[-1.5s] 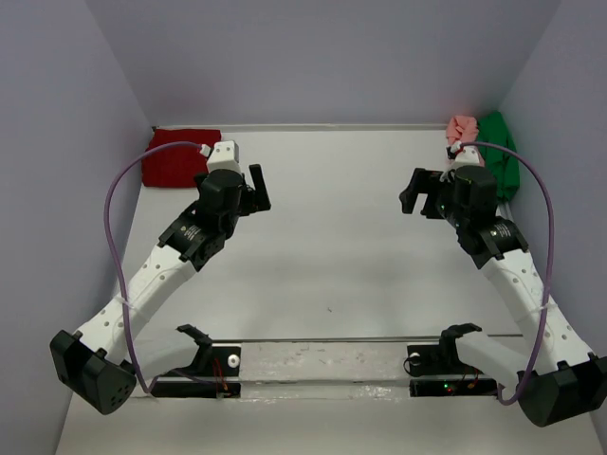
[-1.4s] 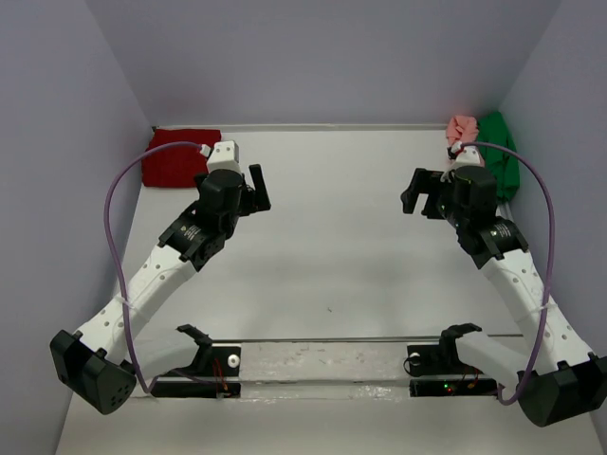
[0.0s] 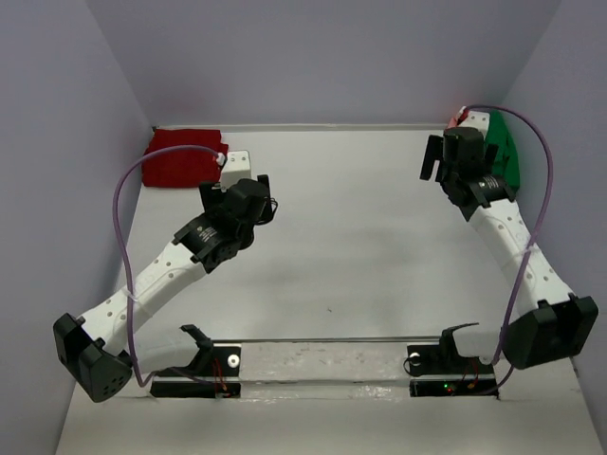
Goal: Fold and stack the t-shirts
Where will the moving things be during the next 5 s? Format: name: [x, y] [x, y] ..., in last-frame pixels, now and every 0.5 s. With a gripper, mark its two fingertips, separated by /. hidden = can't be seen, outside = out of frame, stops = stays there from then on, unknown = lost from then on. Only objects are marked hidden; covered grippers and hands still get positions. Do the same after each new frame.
green t-shirt: [497, 159] [497, 159] [497, 159] [497, 159] [496, 159] [498, 157] [499, 131] [454, 125] [370, 176] [326, 205] [352, 236]
robot's left gripper: [222, 202]/[258, 199] [220, 199]/[257, 195] [221, 199]/[258, 196] [223, 200]/[259, 197] [224, 201]/[260, 198] [227, 202]/[263, 200] [234, 206]/[270, 205] [231, 205]/[266, 203] [188, 186]/[225, 173] [191, 191]/[229, 178] [201, 189]/[239, 177]
robot's right gripper: [437, 165]/[474, 172] [478, 136]/[499, 144] [497, 161]/[513, 169] [489, 172]/[501, 179] [486, 179]/[494, 183] [497, 176]/[497, 176] [541, 28]/[541, 28] outside [364, 82]/[364, 82] [351, 111]/[351, 111] [358, 95]/[358, 95]

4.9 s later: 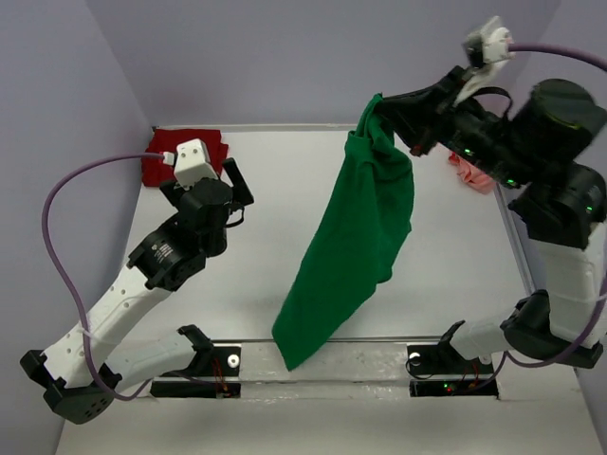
green t-shirt: [352, 237] [354, 230] [356, 222] [358, 215] stops
robot's left gripper: [200, 189]/[237, 176] [216, 191]/[253, 184] [268, 214]/[304, 220] [329, 286]/[359, 304] [344, 310]/[360, 321] [353, 311]/[370, 322] [345, 320]/[361, 330] [347, 324]/[358, 331] [349, 325]/[349, 325] [330, 320]/[330, 320] [327, 315]/[327, 315]
robot's right gripper: [371, 95]/[371, 95] [382, 156]/[382, 156] [400, 154]/[400, 154] [399, 158]/[429, 158] [412, 144]/[446, 147] [411, 149]/[444, 152] [413, 148]/[447, 151] [414, 148]/[448, 151] [409, 156]/[441, 158] [408, 194]/[425, 196] [412, 214]/[428, 217]

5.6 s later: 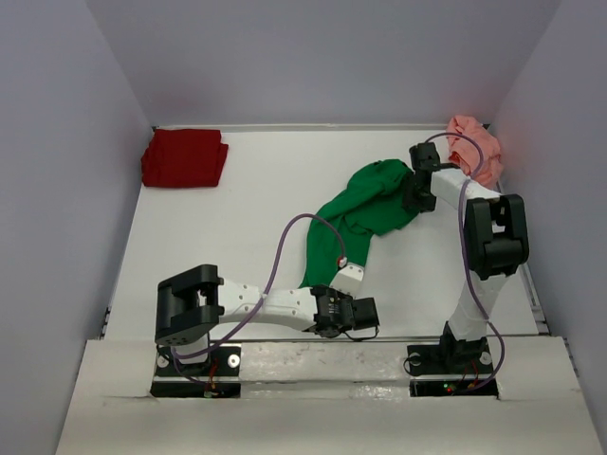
green t-shirt: [358, 217] [358, 217] [358, 217] [358, 218] [358, 219] [366, 214] [384, 217] [361, 179] [404, 181] [389, 199] [382, 184]
robot's left gripper: [329, 315]/[329, 315] [329, 314]/[329, 314] [329, 314]/[329, 314] [329, 315]/[329, 315] [330, 315]/[330, 315] [340, 289]/[340, 289] [323, 248]/[323, 248] [214, 146]/[214, 146] [191, 149]/[191, 149] [175, 130]/[175, 130] [165, 144]/[165, 144]
robot's right gripper: [409, 209]/[422, 211] [409, 209]/[421, 211] [413, 209]/[419, 210] [411, 212]/[420, 213] [413, 214]/[413, 214] [423, 179]/[423, 179] [437, 140]/[437, 140] [526, 54]/[526, 54] outside [574, 36]/[574, 36] outside

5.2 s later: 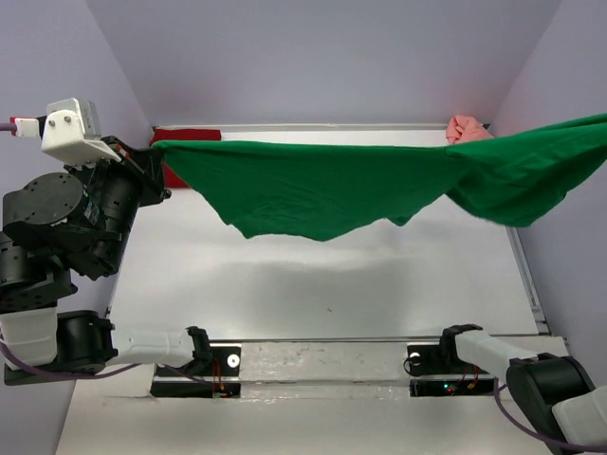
green t-shirt: [379, 178] [366, 197] [350, 195] [334, 174] [342, 169] [349, 190] [347, 231] [346, 272] [331, 262] [335, 216] [371, 208]
robot's left gripper: [165, 146]/[165, 146] [171, 142]/[171, 142] [219, 129]/[219, 129] [230, 125]/[230, 125] [249, 128]/[249, 128] [183, 107]/[183, 107] [217, 167]/[217, 167] [267, 209]/[267, 209] [237, 187]/[237, 187] [202, 162]/[202, 162] [145, 177]/[145, 177]
robot's right gripper: outside [584, 60]/[584, 60] [461, 69]/[461, 69] [442, 103]/[442, 103] [431, 119]/[431, 119] [579, 71]/[579, 71] [518, 127]/[518, 127] [433, 162]/[433, 162] [430, 146]/[430, 146] [492, 97]/[492, 97] [603, 121]/[603, 121]

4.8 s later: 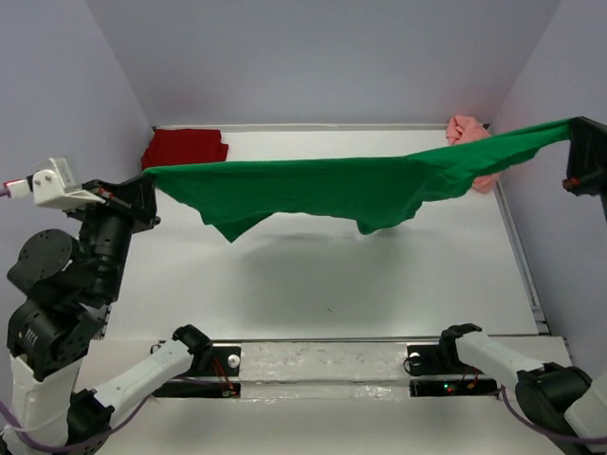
green t-shirt: [351, 184] [370, 223] [341, 234] [327, 207] [346, 200] [343, 294] [353, 266] [336, 205] [340, 192] [352, 168] [370, 237]
robot's left gripper: [155, 170]/[155, 170] [118, 180]/[118, 180] [132, 165]/[132, 165] [171, 138]/[171, 138] [88, 180]/[88, 180] [111, 188]/[111, 188] [234, 180]/[234, 180] [235, 152]/[235, 152] [244, 150]/[244, 150] [236, 117]/[236, 117] [193, 178]/[193, 178]
robot's right gripper: [581, 108]/[581, 108] [588, 122]/[588, 122] [558, 107]/[558, 107] [495, 72]/[495, 72] outside outside [435, 100]/[435, 100] [425, 123]/[425, 123] [419, 130]/[419, 130] [483, 90]/[483, 90] [533, 130]/[533, 130]

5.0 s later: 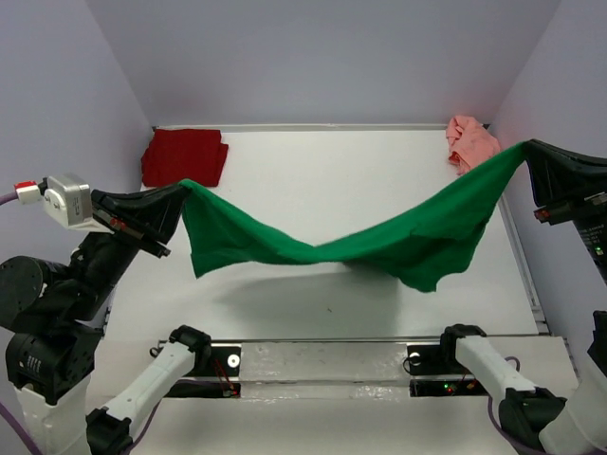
green t-shirt: [370, 237] [349, 262] [343, 281] [322, 212] [313, 206] [362, 282] [339, 188] [341, 197] [359, 229] [359, 232] [344, 206]
robot's left gripper: [193, 178]/[193, 178] [170, 185]/[170, 185] [152, 199]/[152, 199] [124, 122]/[124, 122] [53, 150]/[53, 150] [76, 163]/[76, 163] [151, 80]/[151, 80] [63, 136]/[63, 136] [106, 148]/[106, 148] [223, 129]/[223, 129] [247, 139]/[247, 139]
robot's right gripper: [533, 131]/[533, 131] [557, 116]/[557, 116] [572, 170]/[572, 170] [541, 33]/[541, 33] outside outside [522, 0]/[522, 0] outside outside [479, 45]/[479, 45] [429, 116]/[429, 116]

